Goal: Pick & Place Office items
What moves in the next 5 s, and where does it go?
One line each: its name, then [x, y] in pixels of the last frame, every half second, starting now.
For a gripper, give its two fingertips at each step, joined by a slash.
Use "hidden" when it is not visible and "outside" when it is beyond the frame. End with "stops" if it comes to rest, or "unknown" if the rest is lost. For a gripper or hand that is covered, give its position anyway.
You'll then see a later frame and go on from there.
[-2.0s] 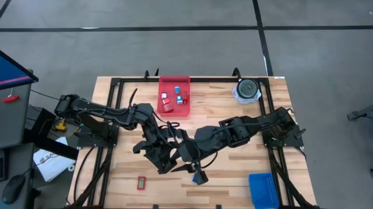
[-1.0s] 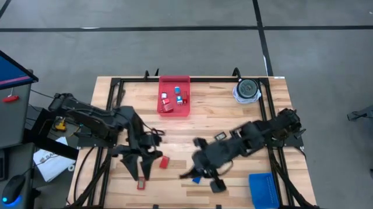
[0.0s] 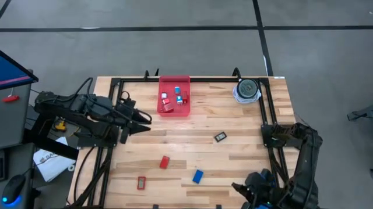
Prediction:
black digital timer with grey screen: [235, 186] hidden hidden hidden hidden [256, 183] hidden [257, 183] stops
robot's left gripper: [151, 124]/[151, 129] [159, 122]/[159, 127] [163, 122]/[163, 126] [163, 123]/[163, 127] [163, 123]/[162, 128] [162, 124]/[162, 128] [162, 124]/[162, 128] [162, 128]/[161, 132] stops
robot's right gripper: [239, 191]/[241, 189] [258, 196]/[260, 195] [268, 187]/[271, 186] [267, 188]/[269, 187] [264, 186]/[268, 184] [256, 181]/[262, 178] [227, 162]/[232, 156] [221, 151]/[222, 143] [221, 141]/[219, 134] [223, 139]/[221, 129] [222, 143]/[219, 133]

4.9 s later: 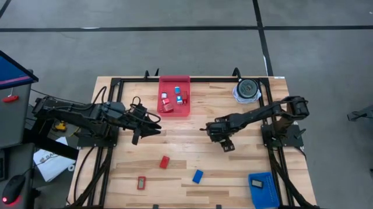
robot's right gripper: [222, 142]/[219, 133] [221, 141]/[220, 134] [221, 142]/[221, 137] [230, 157]/[231, 152] [248, 178]/[252, 173] [263, 188]/[267, 184] [263, 187]/[268, 183] [260, 187]/[266, 182] [234, 187]/[238, 182] [212, 175]/[208, 166] [202, 169]/[197, 161]

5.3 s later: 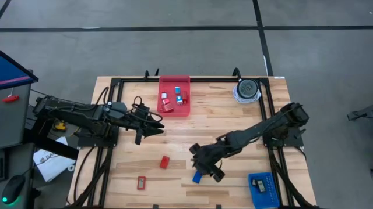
robot's right gripper: [199, 175]/[193, 167] [201, 174]/[193, 170] [199, 177]/[190, 171] [202, 177]/[194, 171] [203, 179]/[194, 173] [202, 178]/[196, 174] [207, 178]/[202, 173] [219, 183]/[216, 177] [231, 187]/[230, 180] [247, 192]/[249, 186] [262, 186]/[266, 181]

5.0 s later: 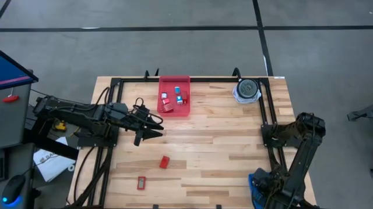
red digital timer with grey screen: [141, 183] [141, 183] [141, 183] [141, 183] [141, 183] [141, 183] [141, 183] [142, 183] [145, 183] [147, 183] [153, 180]
robot's left gripper: [164, 129]/[163, 134] [164, 129]/[163, 134] [164, 129]/[163, 134] [164, 129]/[163, 134] [152, 144]/[152, 150] [138, 176]/[133, 183] [146, 178]/[137, 185] [144, 178]/[135, 184] [147, 179]/[138, 185] [149, 178]/[144, 181] [150, 177]/[149, 178]
robot's right gripper: [262, 186]/[266, 181] [263, 189]/[266, 184] [263, 191]/[267, 185] [259, 191]/[264, 183] [241, 180]/[246, 173] [237, 178]/[242, 170] [236, 178]/[241, 172] [236, 177]/[242, 171] [235, 176]/[241, 170] [234, 177]/[240, 170] [230, 174]/[236, 168]

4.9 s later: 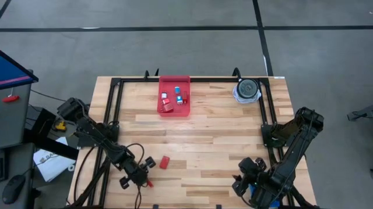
red digital timer with grey screen: [149, 182] [169, 173] [189, 163] [193, 161] [197, 160] [225, 172] [258, 189] [270, 189] [268, 191] [267, 194] hidden
robot's left gripper: [147, 179]/[145, 181] [176, 165]/[175, 168] [189, 161]/[188, 163] [190, 160]/[189, 163] [183, 155]/[181, 161] [161, 159]/[158, 167] [167, 156]/[163, 168] [164, 153]/[169, 162] [160, 158]/[168, 166] [159, 158]/[163, 162] [159, 157]/[162, 161]
robot's right gripper: [233, 176]/[239, 170] [212, 174]/[217, 165] [199, 167]/[203, 158] [194, 163]/[197, 155] [194, 161]/[195, 158] [225, 173]/[226, 171] [261, 192]/[262, 189] [272, 190]/[273, 188] [268, 191]/[270, 188] [268, 189]/[270, 185] [256, 191]/[257, 188]

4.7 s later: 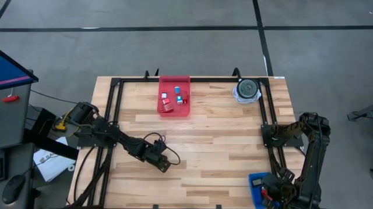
red digital timer: hidden hidden [169, 159] [170, 158] [174, 157] [189, 157] [195, 157] [195, 158] [202, 163] [223, 173] [250, 182]
robot's left gripper: [159, 159]/[162, 162] [165, 158]/[166, 161] [168, 157]/[168, 160] [170, 152]/[172, 163] [178, 157]/[178, 159] [195, 154]/[194, 156] [194, 155]/[194, 157] [194, 156]/[193, 158] [193, 158]/[192, 162] [171, 143]/[169, 151] [160, 134]/[160, 141]
robot's right gripper: [267, 189]/[269, 186] [241, 188]/[242, 185] [223, 183]/[224, 179] [221, 182]/[223, 179] [220, 180]/[221, 177] [210, 170]/[213, 165] [199, 166]/[205, 157] [192, 161]/[197, 152] [193, 164]/[194, 162] [225, 180]/[226, 178] [249, 185]/[251, 184]

